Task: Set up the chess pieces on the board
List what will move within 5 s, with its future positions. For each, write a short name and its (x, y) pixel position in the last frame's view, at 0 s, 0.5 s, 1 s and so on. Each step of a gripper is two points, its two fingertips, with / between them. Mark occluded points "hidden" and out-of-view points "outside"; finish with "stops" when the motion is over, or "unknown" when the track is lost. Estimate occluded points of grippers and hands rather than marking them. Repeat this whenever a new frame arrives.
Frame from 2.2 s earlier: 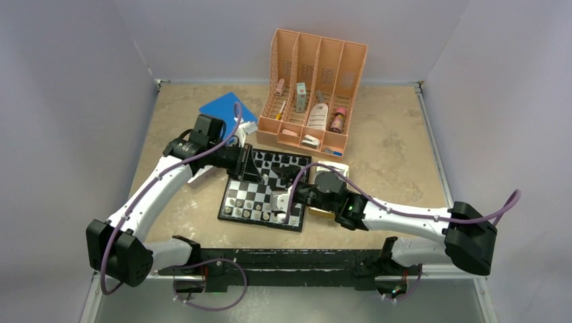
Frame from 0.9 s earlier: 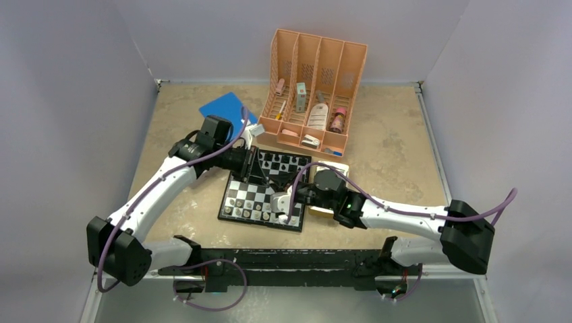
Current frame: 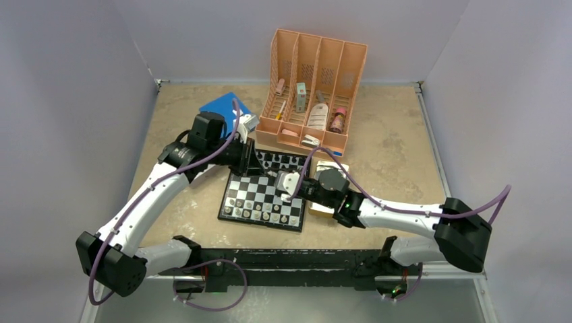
robot's left gripper: (266, 171)/(267, 172) (268, 160)/(268, 160) (283, 181)/(283, 181) (293, 196)/(294, 197) (289, 202)/(290, 203) (286, 205)/(287, 206) (286, 206)/(288, 207) (285, 207)/(287, 209) (286, 185)/(293, 188) (227, 141)/(234, 139) (192, 158)/(196, 156)
robot's right gripper: (265, 176)/(266, 170) (276, 193)/(288, 163) (306, 171)/(330, 146) (332, 163)/(358, 140) (333, 161)/(360, 140) (332, 162)/(360, 141) (332, 161)/(359, 140) (331, 162)/(359, 141) (322, 162)/(347, 143) (302, 164)/(325, 150) (293, 167)/(316, 152)

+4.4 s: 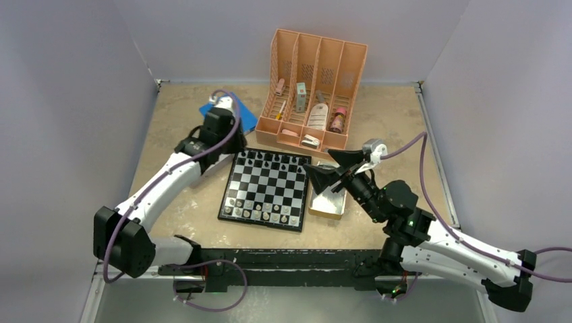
robot's left gripper: (238, 143)/(246, 142) (193, 155)/(197, 152) (181, 155)/(185, 154) (178, 157)/(182, 157) (179, 163)/(184, 163) (178, 164)/(181, 164) (181, 164)/(184, 164) stops

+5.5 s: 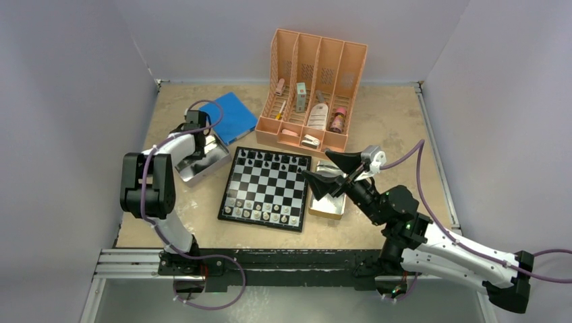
robot's left gripper: (189, 159)/(192, 159) (184, 159)/(189, 158) (182, 162)/(186, 161) (184, 161)/(189, 160) (187, 162)/(188, 161) (194, 148)/(195, 148) (245, 152)/(246, 152) (271, 169)/(271, 170) (274, 177)/(274, 178) (274, 182)/(275, 182) (273, 174)/(275, 175)
robot's right gripper: (303, 170)/(325, 152) (302, 170)/(324, 152) (302, 170)/(324, 152) (304, 170)/(326, 151) (305, 169)/(326, 151) (301, 170)/(323, 153) (282, 172)/(295, 159) (270, 189)/(276, 169) (273, 185)/(276, 167) (272, 180)/(272, 177) (273, 172)/(273, 171)

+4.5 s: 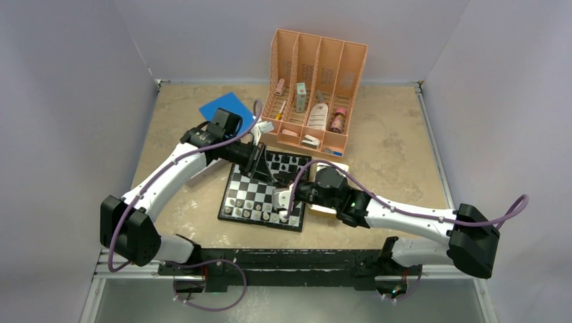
robot's left gripper: (274, 182)/(275, 182) (273, 172)/(275, 173) (270, 161)/(273, 164) (271, 158)/(275, 161) (273, 155)/(276, 158) (273, 159)/(276, 161) (275, 158)/(276, 159) (274, 158)/(274, 158) (291, 178)/(291, 178) (301, 203)/(302, 204) (298, 207)/(299, 207)
robot's right gripper: (272, 180)/(272, 177) (273, 171)/(273, 170) (272, 162)/(273, 161) (273, 160)/(274, 160) (271, 163)/(272, 162) (272, 161)/(273, 161) (272, 162)/(273, 161) (267, 170)/(286, 154) (312, 150)/(335, 136) (349, 144)/(371, 135) (352, 144)/(374, 136)

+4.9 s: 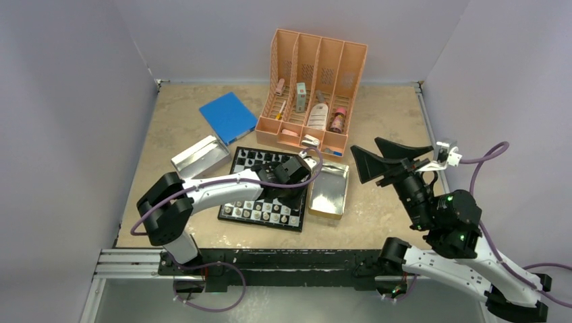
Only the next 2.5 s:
robot's left gripper: (299, 206)/(300, 206) (296, 210)/(297, 210) (296, 210)/(300, 212) (289, 188)/(300, 191) (269, 152)/(283, 155) (263, 163)/(277, 167)
robot's right gripper: (352, 144)/(374, 136) (352, 144)/(374, 137) (350, 145)/(373, 138) (338, 150)/(360, 144) (308, 159)/(332, 158) (305, 163)/(327, 162)

